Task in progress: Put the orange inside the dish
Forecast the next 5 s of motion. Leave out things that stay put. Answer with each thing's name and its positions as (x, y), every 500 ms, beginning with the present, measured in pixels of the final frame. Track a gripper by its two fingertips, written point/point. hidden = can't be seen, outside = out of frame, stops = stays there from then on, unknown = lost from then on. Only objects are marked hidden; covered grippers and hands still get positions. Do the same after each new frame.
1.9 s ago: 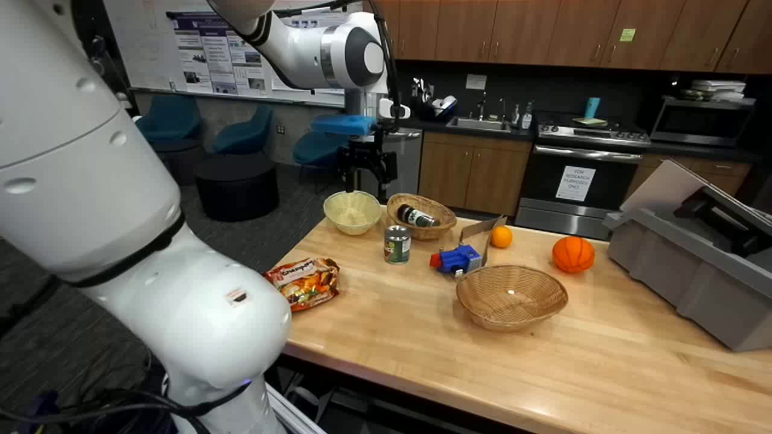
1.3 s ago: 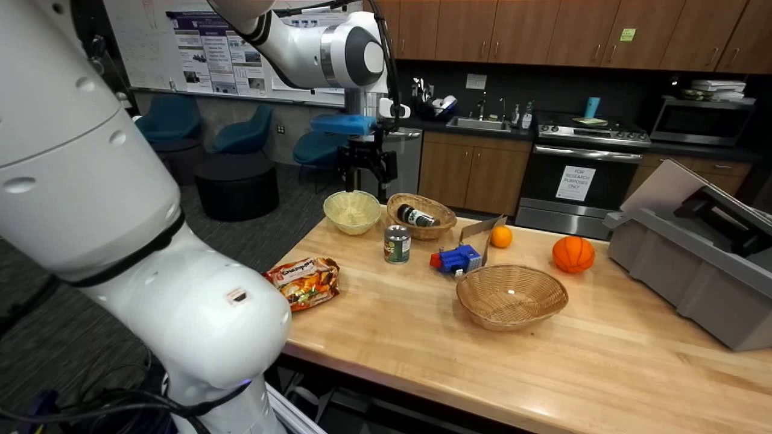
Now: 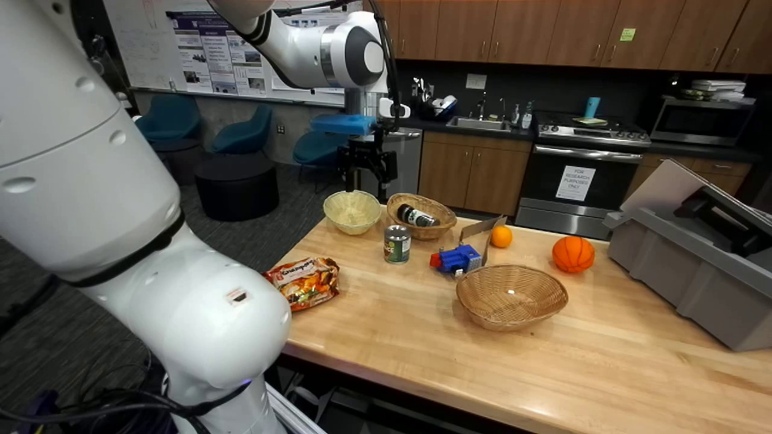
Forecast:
gripper: (381, 200)/(351, 193) (381, 200)/(351, 193) (381, 200)/(351, 193) (381, 200)/(351, 193) (401, 198)/(369, 198) (433, 190)/(400, 195) (455, 181)/(422, 184) (487, 178)/(455, 180) (511, 197)/(477, 197) (501, 204)/(470, 201) (499, 217)/(469, 212)

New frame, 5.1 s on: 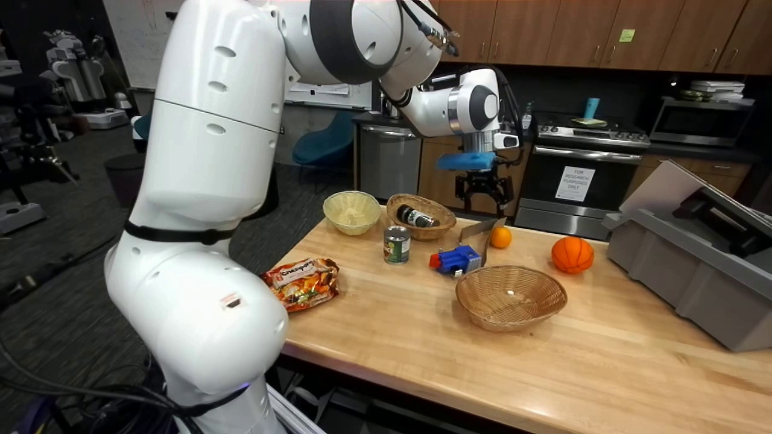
gripper: (499, 218)/(469, 214) (501, 222)/(471, 218) (506, 227)/(475, 222) (506, 227)/(476, 223) (515, 223)/(483, 221) (522, 222)/(490, 223) (526, 219)/(494, 221) (521, 217)/(489, 216) (513, 226)/(481, 223) stops

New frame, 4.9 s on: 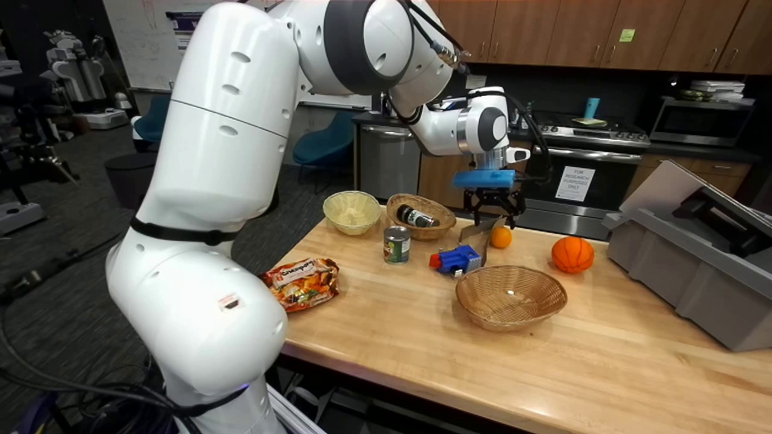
gripper: (511, 228)/(479, 225) (512, 227)/(479, 225) (504, 231)/(472, 229) (510, 235)/(478, 232) (519, 251)/(487, 246) (520, 250)/(488, 246) (520, 248)/(491, 244) (513, 245)/(494, 243) (515, 244)/(496, 242) (514, 238)/(495, 237) (504, 231)/(486, 232)

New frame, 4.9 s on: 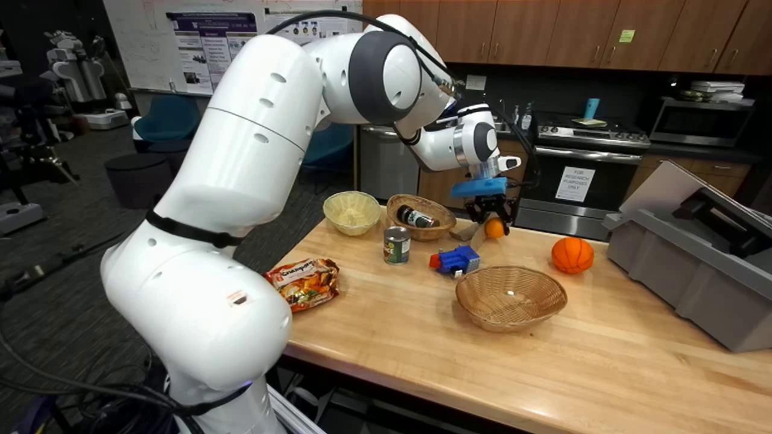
orange: (495, 228) (487, 227) (483, 233) (486, 240) (507, 241) (517, 241) (492, 263) (477, 274) (472, 272) (467, 270) (481, 258)
long cardboard strip: (480, 235) (475, 234) (471, 238) (472, 244) (487, 247) (492, 250) (471, 266) (458, 274) (454, 273) (451, 272) (462, 261)
brown wicker basket: (511, 297) (511, 297) (511, 297) (511, 297) (511, 297) (511, 296) (510, 295) (505, 290) (497, 280) (489, 271) (500, 273)
gripper: (506, 233)/(488, 233) (498, 233)/(480, 233) (490, 241)/(473, 240) (495, 246)/(477, 245) (525, 249)/(506, 250) (537, 242)/(517, 244) (499, 276)/(483, 274) (485, 297)/(471, 293) (482, 303)/(468, 299) (483, 288)/(468, 283) (492, 264)/(475, 262)

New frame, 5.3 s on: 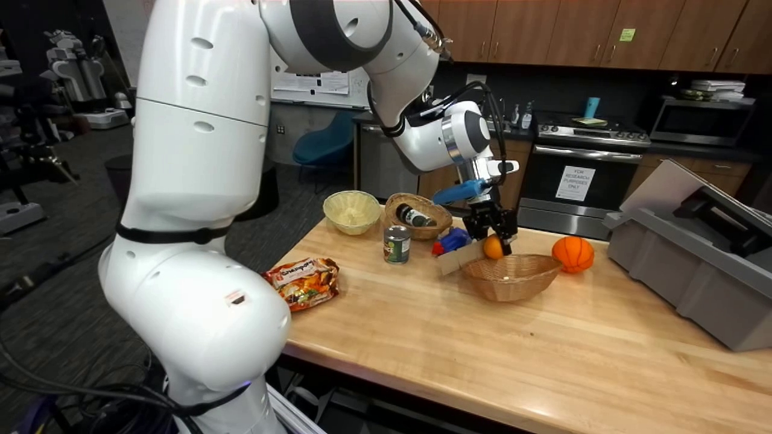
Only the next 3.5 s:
orange: (495, 247) (505, 248) (511, 246) (510, 262) (522, 302) (520, 307) stops
long cardboard strip: (472, 253) (486, 253) (492, 250) (493, 263) (505, 285) (508, 289) stops
brown wicker basket: (511, 276) (522, 289) stops
gripper: (507, 255)/(489, 255) (519, 257)/(501, 258) (524, 255)/(507, 256) (524, 270)/(507, 270) (525, 297)/(505, 294) (527, 289)/(499, 286) (533, 262)/(505, 265) (528, 232)/(499, 237)

